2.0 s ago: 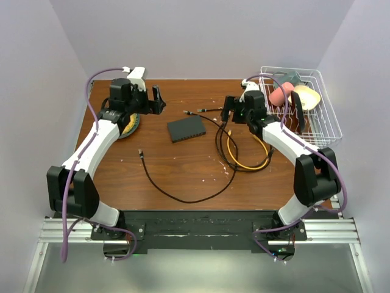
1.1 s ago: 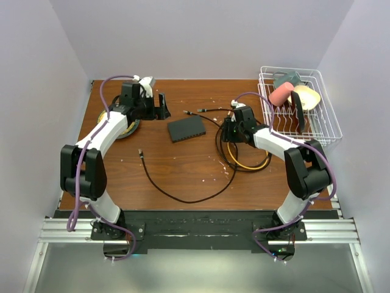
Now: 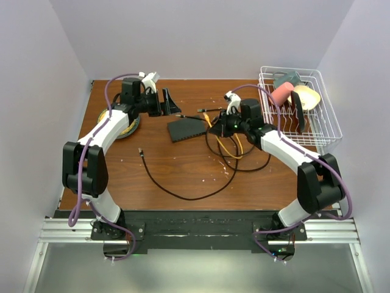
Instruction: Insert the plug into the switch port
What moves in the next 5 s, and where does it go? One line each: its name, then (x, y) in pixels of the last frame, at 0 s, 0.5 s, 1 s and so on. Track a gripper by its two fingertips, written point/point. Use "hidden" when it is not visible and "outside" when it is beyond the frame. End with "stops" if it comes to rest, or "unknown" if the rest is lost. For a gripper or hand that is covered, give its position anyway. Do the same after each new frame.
yellow ethernet cable: (225, 141) (223, 145) (222, 144) (222, 145) (221, 143) (220, 141) (218, 140) (214, 142) (209, 144) (209, 146) (209, 149)
robot's left gripper: (167, 112)/(180, 110) (191, 111)/(199, 111) (195, 116)/(201, 115) (204, 116)/(204, 116) (198, 115)/(198, 115) (198, 115)/(198, 115) (197, 117)/(198, 116) (177, 106)/(192, 103) (178, 100)/(192, 102) (189, 101)/(196, 108) (195, 108)/(196, 115)
robot's right gripper: (210, 131)/(210, 131) (206, 139)/(206, 139) (205, 136)/(206, 136) (205, 138)/(208, 137) (199, 133)/(210, 127) (200, 133)/(208, 129) (202, 131)/(202, 131) (205, 127)/(205, 127) (201, 136)/(201, 136) (198, 139)/(198, 139) (200, 136)/(200, 136)

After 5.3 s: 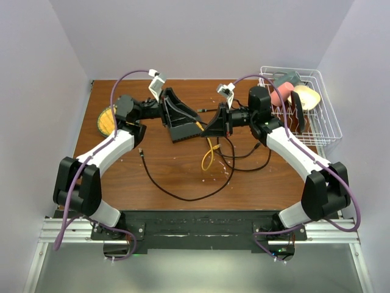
yellow ethernet cable: (208, 150) (208, 150) (202, 146) (195, 144) (196, 142) (195, 142) (191, 143) (190, 141) (213, 130) (208, 150) (196, 167)
robot's left gripper: (197, 115)/(196, 120) (201, 118)/(201, 119) (201, 101)/(201, 102) (189, 106)/(190, 105) (188, 102)/(189, 102) (189, 102)/(190, 101) (190, 102)/(190, 101) (184, 103)/(196, 99) (168, 93)/(183, 89) (172, 100)/(187, 99) (169, 108)/(182, 106)
robot's right gripper: (201, 135)/(201, 135) (201, 134)/(201, 134) (199, 130)/(207, 120) (201, 116)/(216, 106) (192, 119)/(203, 110) (191, 117)/(197, 114) (192, 112)/(193, 112) (194, 112)/(194, 112) (224, 99)/(224, 99) (211, 132)/(211, 132) (195, 149)/(195, 149)

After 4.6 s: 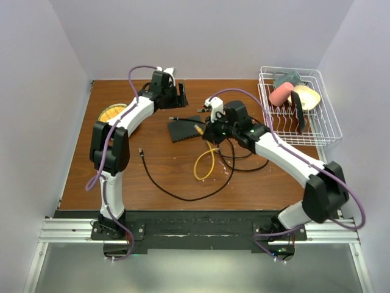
yellow ethernet cable: (205, 156) (193, 170) (190, 174) (192, 176) (193, 179) (193, 179) (191, 179) (190, 179) (189, 179) stops
black network switch: (186, 129) (186, 129) (187, 132) (188, 137) stops
robot's left gripper: (173, 105)/(187, 103) (168, 110)/(181, 108) (176, 117)/(186, 116) (177, 131)/(186, 129) (177, 133)/(186, 131) stops
robot's right gripper: (203, 137)/(203, 137) (196, 150)/(196, 150) (199, 151)/(199, 151) (203, 157)/(203, 157) (201, 163)/(201, 163) (202, 165)/(202, 165) (198, 162)/(198, 162) stops

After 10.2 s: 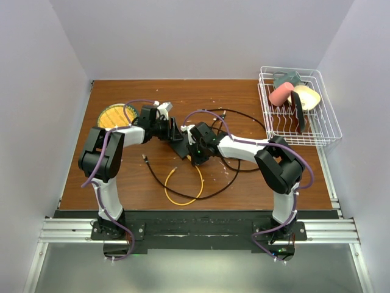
yellow ethernet cable: (186, 184) (186, 184) (184, 183) (183, 183) (183, 183) (183, 182) (182, 181) (182, 181) (184, 180) (188, 176) (189, 176)
black network switch: (186, 142) (186, 142) (186, 141) (186, 140) (186, 140) (185, 139) (183, 138) (183, 138) (182, 137) stops
robot's left gripper: (177, 138)/(184, 139) (178, 139)/(183, 139) (181, 137)/(187, 138) (181, 138)/(187, 140) (181, 138)/(186, 140) (178, 138)/(184, 140) (177, 137)/(184, 139) (178, 136)/(185, 137) (172, 135)/(181, 135) (167, 137)/(177, 135) (165, 139)/(175, 137)
robot's right gripper: (194, 162)/(194, 162) (193, 162)/(193, 162) (191, 161)/(191, 161) (191, 161)/(191, 161) (191, 160)/(191, 160) (191, 158)/(191, 158) (189, 157)/(189, 157) (189, 157)/(190, 156) (185, 155)/(195, 150) (188, 153)/(200, 146) (188, 155)/(197, 147)

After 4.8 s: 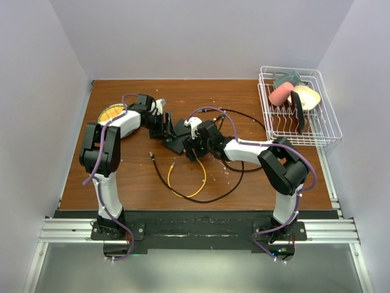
yellow ethernet cable: (189, 176) (189, 176) (189, 176) (189, 176) (188, 176) (186, 176) (185, 176) (182, 176) (177, 176) (174, 177) (174, 170)
robot's left gripper: (165, 138)/(175, 136) (166, 137)/(175, 134) (169, 135)/(176, 132) (170, 134)/(175, 132) (171, 134)/(174, 133) (172, 131)/(173, 131) (173, 132)/(173, 132) (173, 132)/(173, 132) (175, 130)/(176, 130) (176, 132)/(176, 132) (176, 149)/(176, 149)
robot's right gripper: (187, 155)/(198, 147) (187, 154)/(195, 148) (188, 154)/(194, 149) (191, 155)/(193, 153) (190, 154)/(190, 153) (188, 153)/(188, 153) (187, 152)/(188, 152) (187, 152)/(187, 152) (182, 152)/(182, 152) (180, 154)/(180, 154) (186, 144)/(186, 144)

